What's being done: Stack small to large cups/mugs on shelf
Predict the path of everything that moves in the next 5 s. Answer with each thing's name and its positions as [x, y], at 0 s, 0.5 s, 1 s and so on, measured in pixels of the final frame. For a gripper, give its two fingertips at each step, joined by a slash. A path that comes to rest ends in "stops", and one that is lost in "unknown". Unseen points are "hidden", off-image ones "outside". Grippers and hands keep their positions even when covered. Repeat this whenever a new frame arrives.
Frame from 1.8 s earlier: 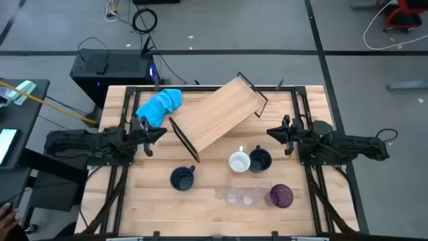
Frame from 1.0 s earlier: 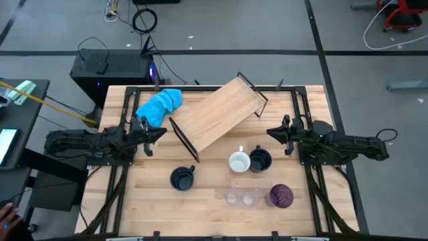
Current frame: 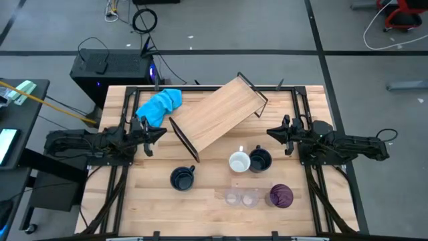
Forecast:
robot's right gripper: [267, 132]/[266, 130] [267, 132]/[266, 130] [267, 132]/[266, 130] [267, 129]/[267, 128] [274, 121]/[273, 120] [266, 138]/[265, 136] [260, 155]/[259, 153] [262, 167]/[261, 160] [270, 185]/[266, 176] [276, 194]/[271, 185] [275, 194]/[270, 186]

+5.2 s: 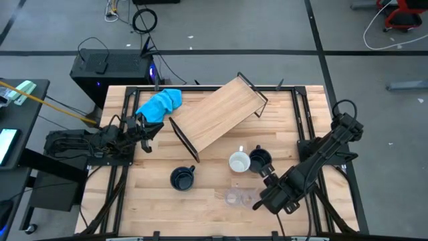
purple textured tumbler: [280, 196] [280, 196] [280, 196] [274, 190] [257, 170] [241, 150] [230, 124] [233, 109] [235, 107] stops
robot's right gripper: [274, 195]/[269, 188] [273, 194]/[269, 189] [273, 191]/[272, 190] [276, 185]/[276, 184] [271, 167]/[271, 167] [248, 142]/[248, 142] [234, 113]/[234, 112] [240, 99]/[241, 98] [240, 98]/[241, 97] [233, 96]/[234, 92] [231, 91]/[234, 84]

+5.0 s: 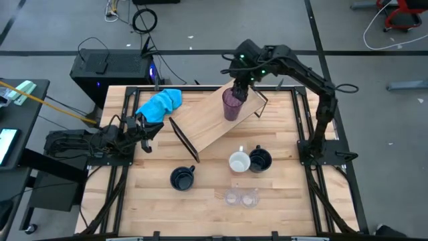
purple textured tumbler: [233, 104] [233, 104] [233, 104] [232, 104] [231, 105] [228, 107] [223, 112] [218, 117] [215, 118] [211, 120] [207, 124]
robot's right gripper: [231, 91]/[234, 84] [250, 81]/[254, 73] [252, 89]/[255, 82] [246, 102]/[249, 96] [239, 105]/[242, 99] [232, 110]/[235, 104] [227, 115]/[229, 108] [222, 118]/[224, 112] [221, 117]/[224, 112] [214, 120]/[218, 115] [210, 122]/[214, 116]

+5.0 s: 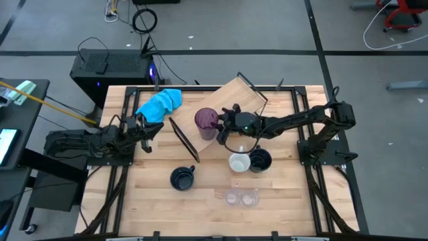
purple textured tumbler: [207, 124] [205, 126] [203, 128] [202, 129] [201, 131] stops
robot's right gripper: [210, 122]/[214, 116] [208, 125]/[212, 119] [207, 127]/[210, 120] [207, 126]/[210, 120] [205, 126]/[208, 120] [212, 127]/[215, 120] [215, 136]/[216, 129] [210, 137]/[211, 130] [210, 136]/[211, 129] [209, 128]/[211, 122] [207, 130]/[209, 123]

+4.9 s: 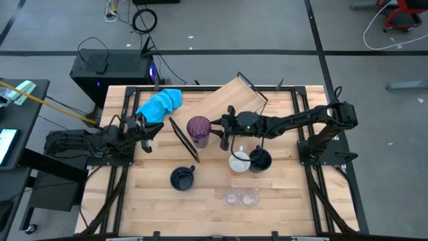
robot's right gripper: [208, 130]/[210, 123] [207, 131]/[208, 124] [207, 131]/[208, 125] [210, 138]/[211, 131] [208, 139]/[208, 132] [209, 140]/[208, 133] [218, 150]/[217, 143] [234, 159]/[233, 152] [241, 174]/[239, 167] stops

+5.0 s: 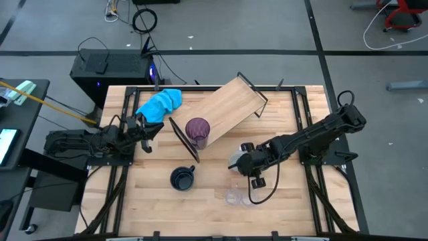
white and terracotta mug: [239, 161] [238, 160] [237, 158] [234, 155] [232, 144] [230, 126] [229, 117] [228, 116] stops
robot's right gripper: [243, 172]/[242, 168] [240, 167]/[240, 166] [238, 166]/[238, 165] [237, 164]/[237, 164] [236, 155]/[236, 155] [233, 134]/[233, 133] [231, 124]/[231, 123] [229, 125]/[229, 124] [228, 125]/[228, 121] [226, 122]/[226, 118] [224, 123]/[223, 117]

